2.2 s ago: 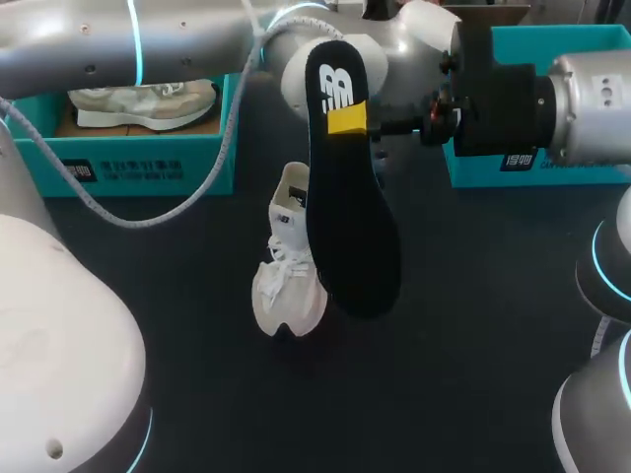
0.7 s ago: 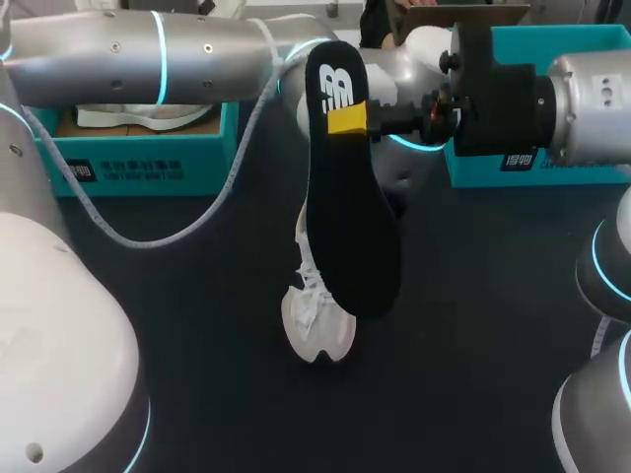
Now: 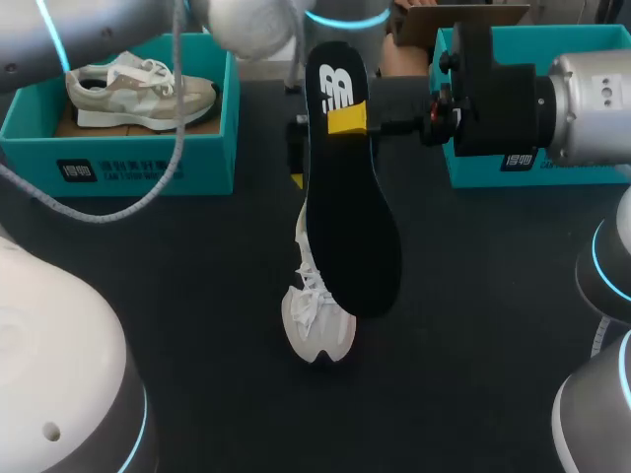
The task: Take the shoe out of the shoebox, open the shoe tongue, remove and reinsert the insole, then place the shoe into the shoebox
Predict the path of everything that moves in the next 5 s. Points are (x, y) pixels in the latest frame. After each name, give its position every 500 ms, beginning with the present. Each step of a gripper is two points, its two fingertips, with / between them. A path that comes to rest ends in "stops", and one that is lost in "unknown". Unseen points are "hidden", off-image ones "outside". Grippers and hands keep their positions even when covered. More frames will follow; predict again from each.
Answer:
black and blue insole: (351, 187) (386, 164) (389, 152) (389, 141) (384, 136) (358, 136) (331, 135) (304, 135) (291, 133) (272, 127) (263, 127)
robot's left gripper: (355, 181)/(302, 187) (318, 139)/(262, 149) (269, 125)/(213, 141) (249, 122)/(204, 146) (258, 114)/(221, 145) (267, 109)/(249, 149) (295, 111)/(289, 151) (316, 122)/(315, 134) (309, 121)/(309, 125) (281, 115)/(282, 118) (280, 118)/(280, 123)
robot's right gripper: (327, 130)/(328, 130) (381, 98)/(381, 100) (403, 99)/(403, 101) (378, 82)/(379, 83) (381, 77)/(381, 79) (353, 78)/(353, 79) (315, 77)/(315, 78) (296, 86)/(296, 88) (303, 84)/(305, 105) (347, 82)/(353, 131) (363, 86)/(368, 135)

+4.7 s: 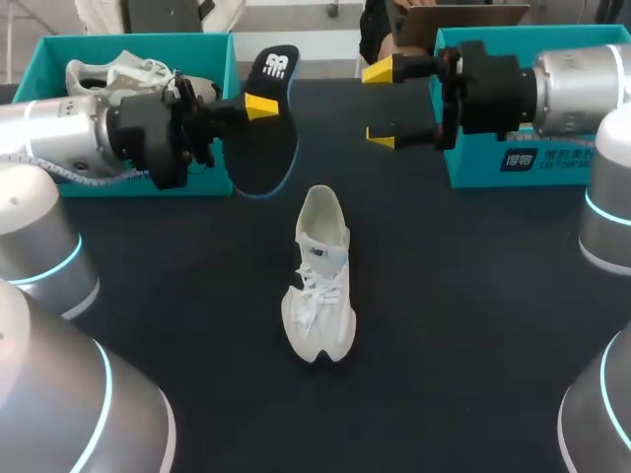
black and blue insole: (263, 124) (263, 129) (250, 138) (263, 127) (267, 133) (269, 159) (280, 166) (292, 173) (294, 170) stops
robot's left gripper: (278, 115)/(278, 118) (281, 119)/(282, 124) (275, 142)/(274, 147) (277, 142)/(276, 147) (277, 151)/(276, 154) (277, 166)/(277, 166) (290, 163)/(289, 161) (298, 157)/(297, 154) (299, 155)/(299, 152) (305, 156)/(304, 153) (305, 156)/(304, 153)
robot's right gripper: (361, 85)/(365, 135) (363, 86)/(367, 135) (363, 85)/(367, 135) (363, 85)/(367, 135) (362, 85)/(367, 135) (362, 86)/(367, 135) (357, 95)/(368, 142) (337, 95)/(367, 141) (311, 97)/(360, 132) (288, 111)/(350, 133) (272, 117)/(340, 125)

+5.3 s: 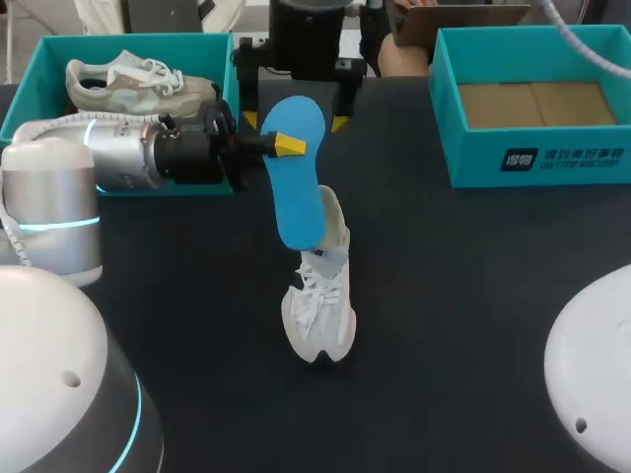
black and blue insole: (296, 170) (296, 170) (296, 171) (296, 171) (296, 171) (296, 171) (296, 171) (295, 170) (287, 147) (280, 126) (273, 110)
robot's left gripper: (305, 156)/(304, 153) (305, 156)/(304, 153) (305, 156)/(304, 153) (305, 156)/(304, 153) (305, 156)/(304, 153) (305, 156)/(304, 153) (305, 156)/(304, 153) (305, 156)/(304, 153) (302, 154)/(302, 151) (287, 125)/(286, 124) (285, 122)/(284, 122)
robot's right gripper: (258, 129)/(326, 132) (252, 125)/(320, 124) (246, 119)/(314, 122) (275, 92)/(340, 109) (306, 90)/(358, 116) (314, 93)/(349, 130) (341, 113)/(357, 152) (362, 128)/(369, 167) stops

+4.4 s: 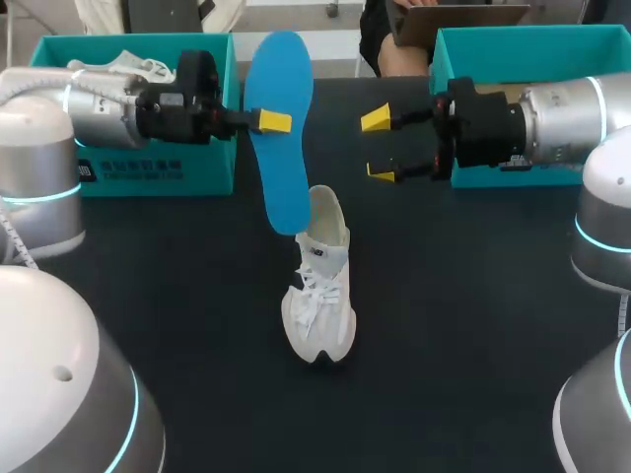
black and blue insole: (281, 129) (275, 113) (268, 97) (260, 97) (255, 104) (256, 116) (256, 122) (257, 122) (267, 127) (290, 129) (312, 132)
robot's left gripper: (290, 128)/(290, 128) (285, 123)/(283, 124) (282, 111)/(281, 113) (274, 118)/(273, 121) (271, 118)/(271, 122) (271, 122)/(270, 127) (267, 123)/(267, 127) (270, 119)/(270, 122) (278, 129)/(278, 132) (311, 130)/(311, 133) (336, 126)/(336, 129)
robot's right gripper: (361, 133)/(367, 172) (361, 132)/(367, 172) (361, 132)/(367, 172) (361, 132)/(366, 171) (361, 132)/(367, 172) (361, 132)/(367, 172) (361, 132)/(367, 172) (361, 132)/(367, 172) (356, 133)/(362, 172) (323, 137)/(329, 176) (315, 148)/(319, 171)

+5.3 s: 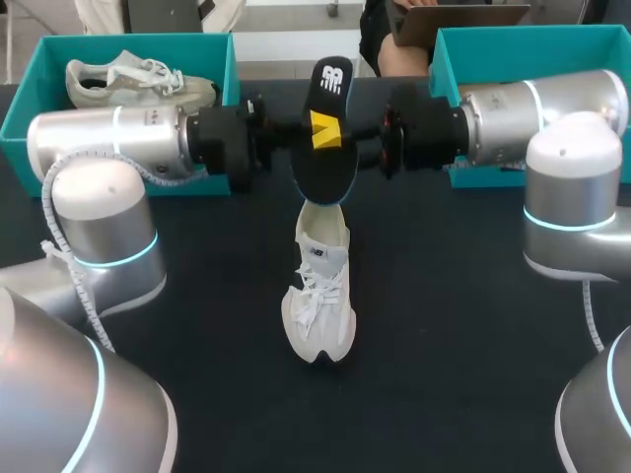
black and blue insole: (325, 133) (330, 132) (334, 127) (335, 104) (333, 105) (328, 115) (323, 125) (321, 132) (315, 146) (316, 161) (319, 180)
robot's left gripper: (337, 131)/(337, 133) (335, 127)/(336, 133) (292, 105)/(291, 153) (260, 142)/(254, 199) (259, 148)/(253, 203) (263, 185)/(253, 236) (274, 213)/(267, 261) (286, 208)/(282, 256) (290, 205)/(285, 253) stops
robot's right gripper: (313, 149)/(315, 167) (312, 155)/(312, 157) (325, 150)/(325, 152) (322, 137)/(322, 138) (322, 138)/(323, 138) (327, 144)/(327, 143) (315, 163)/(316, 163) (315, 170)/(316, 169) (306, 182)/(307, 181) (308, 194)/(309, 193) (310, 213)/(311, 212)

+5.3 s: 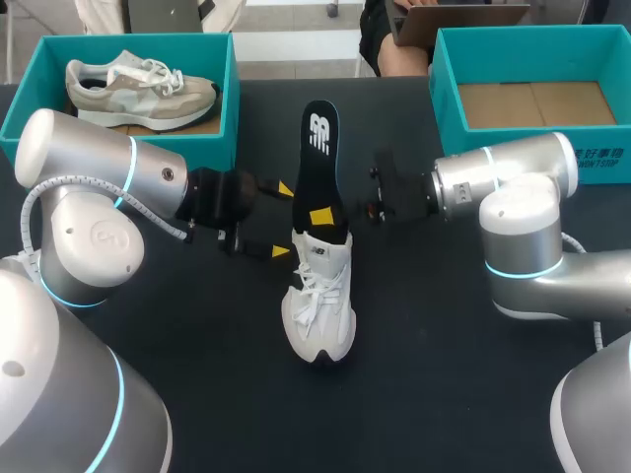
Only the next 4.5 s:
black and blue insole: (319, 190) (320, 205) (322, 202) (322, 202) (322, 203) (320, 224) (320, 229) (321, 229) (319, 245) (322, 253)
robot's right gripper: (312, 223)/(312, 222) (312, 238)/(312, 238) (311, 234)/(312, 232) (314, 219)/(316, 215) (316, 209)/(317, 206) (315, 231)/(315, 230) (315, 235)/(315, 234) (315, 216)/(317, 213) (314, 229)/(314, 229) (312, 236)/(313, 235)

